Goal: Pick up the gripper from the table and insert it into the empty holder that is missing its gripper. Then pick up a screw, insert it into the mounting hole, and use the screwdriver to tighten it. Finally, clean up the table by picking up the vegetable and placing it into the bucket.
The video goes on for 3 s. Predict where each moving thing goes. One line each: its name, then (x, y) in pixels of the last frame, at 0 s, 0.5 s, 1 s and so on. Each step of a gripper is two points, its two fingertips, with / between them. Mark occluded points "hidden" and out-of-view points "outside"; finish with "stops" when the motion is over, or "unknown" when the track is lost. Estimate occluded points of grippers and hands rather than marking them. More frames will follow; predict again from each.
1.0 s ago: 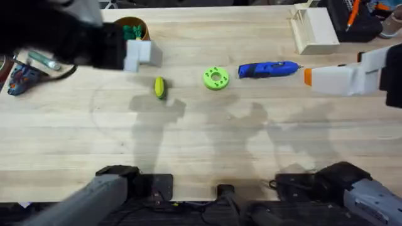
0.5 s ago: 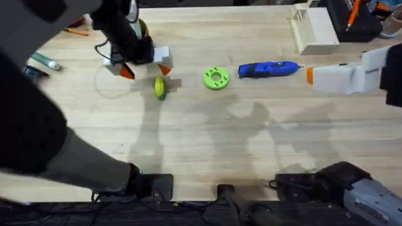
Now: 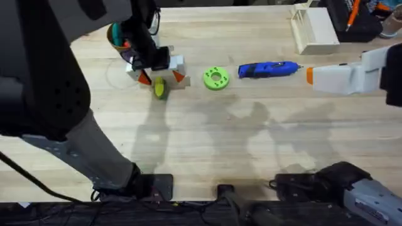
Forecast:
yellow toy corn with green husk: (160, 88) (160, 88) (146, 63) (133, 38) (122, 26) (131, 35) (131, 35)
robot's left gripper: (154, 84)/(180, 79) (154, 88)/(175, 85) (162, 92)/(162, 92) (137, 30)/(137, 30) (126, 15)/(126, 15) (117, 28)/(145, 23) (104, 3)/outside

